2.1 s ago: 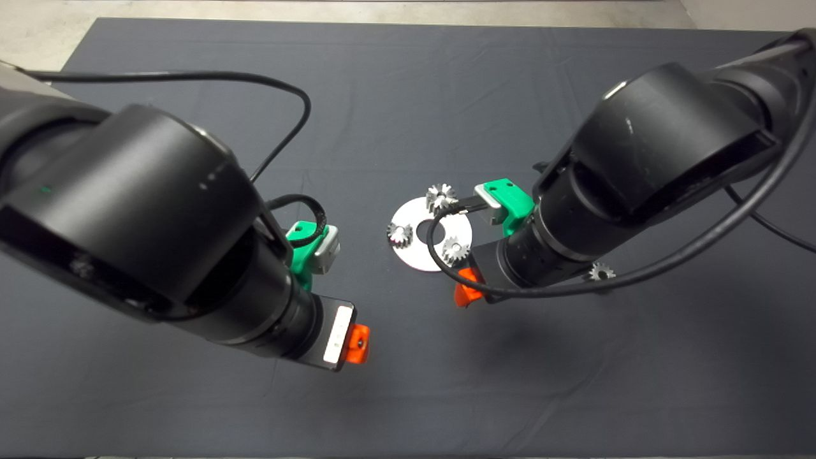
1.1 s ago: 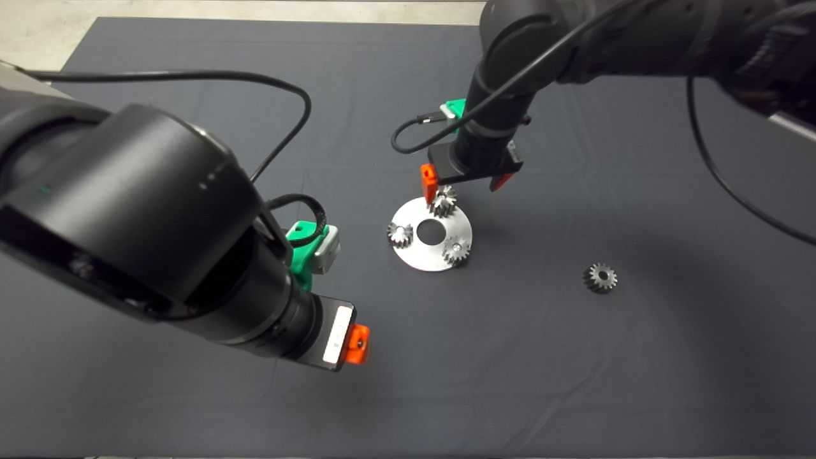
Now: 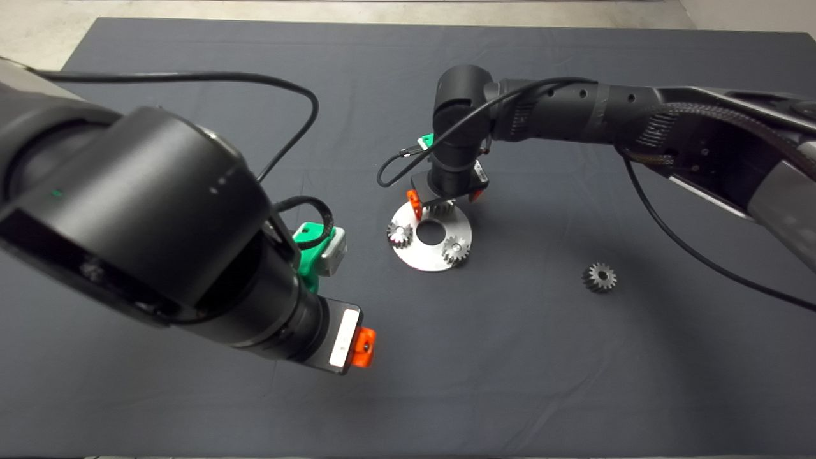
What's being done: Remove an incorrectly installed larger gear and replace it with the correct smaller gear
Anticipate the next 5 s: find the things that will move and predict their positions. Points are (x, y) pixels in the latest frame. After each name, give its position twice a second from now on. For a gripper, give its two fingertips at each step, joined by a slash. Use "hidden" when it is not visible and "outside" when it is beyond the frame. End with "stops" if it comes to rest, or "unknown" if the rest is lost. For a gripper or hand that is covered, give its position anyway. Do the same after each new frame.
larger silver gear: (441, 200) (441, 200) (441, 201) (441, 202) (441, 200) (440, 179) (479, 168) (593, 218) (624, 238) (607, 230) (570, 231)
left gripper: (366, 346)/(277, 324) (370, 348)/(281, 325) (370, 346)/(281, 323) (371, 337)/(282, 315) (372, 326)/(282, 305) stops
right gripper: (418, 218)/(472, 200) (420, 216)/(468, 199) (424, 214)/(461, 201) (427, 212)/(456, 202) (428, 209)/(456, 200) (425, 188)/(455, 178) (459, 175)/(494, 165) (571, 222)/(608, 217) (601, 240)/(637, 237) (583, 235)/(620, 229) (552, 232)/(593, 225)

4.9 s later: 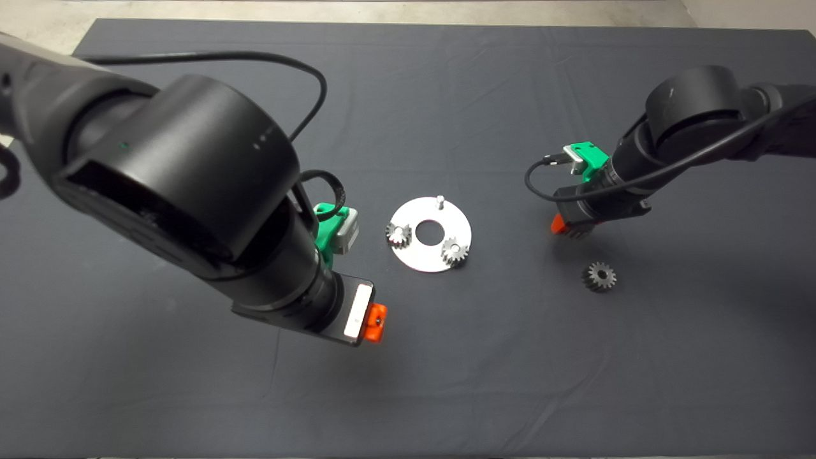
larger silver gear: (578, 227) (552, 241) stops
left gripper: (376, 324)/(287, 302) (376, 323)/(287, 302) (376, 321)/(287, 301) (376, 319)/(287, 299) (390, 328)/(301, 305) (393, 324)/(303, 302) stops
right gripper: (553, 232)/(590, 226) (548, 234)/(599, 223) (543, 237)/(600, 226) (568, 248)/(616, 243) (594, 289)/(654, 286) (591, 299)/(653, 298) (577, 281)/(636, 278) (571, 276)/(627, 272) (570, 280)/(625, 277) stops

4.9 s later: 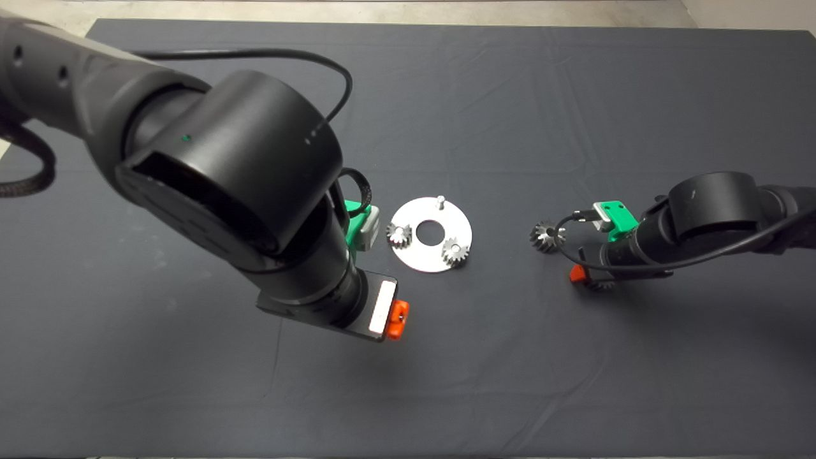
smaller silver gear: (599, 277) (597, 274) (596, 271) (597, 259) (613, 207) (612, 144) (558, 133) (486, 170) (452, 197) stops
left gripper: (396, 320)/(307, 300) (396, 318)/(307, 299) (396, 316)/(307, 298) (397, 315)/(308, 297) (399, 313)/(310, 295) (401, 309)/(312, 291) (403, 306)/(313, 289) (401, 303)/(312, 286) (401, 294)/(312, 277) stops
right gripper: (573, 280)/(620, 277) (573, 277)/(616, 273) (573, 274)/(612, 270) (576, 261)/(613, 257) (590, 208)/(629, 205) (589, 144)/(629, 141) (538, 134)/(575, 130) (469, 172)/(502, 167) (436, 198)/(467, 193) stops

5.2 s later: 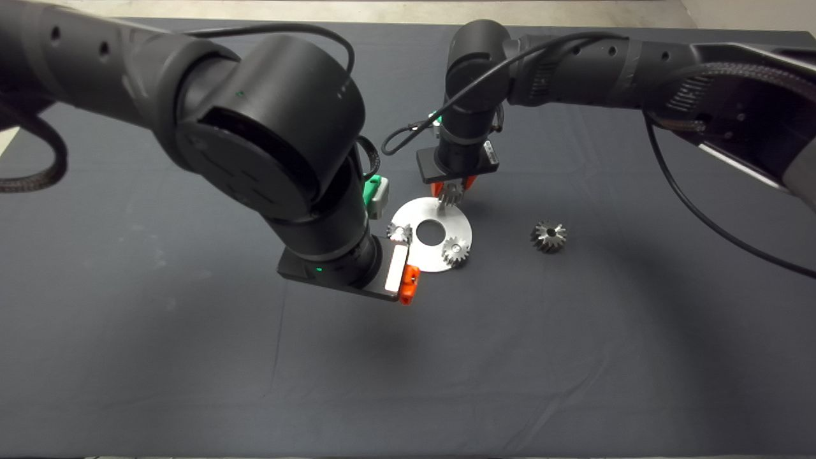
left gripper: (405, 292)/(316, 274) (405, 292)/(316, 274) (409, 291)/(320, 273) (419, 293)/(330, 273) (424, 292)/(334, 272) (425, 292)/(335, 272) (427, 290)/(338, 271) (435, 290)/(346, 269) stops

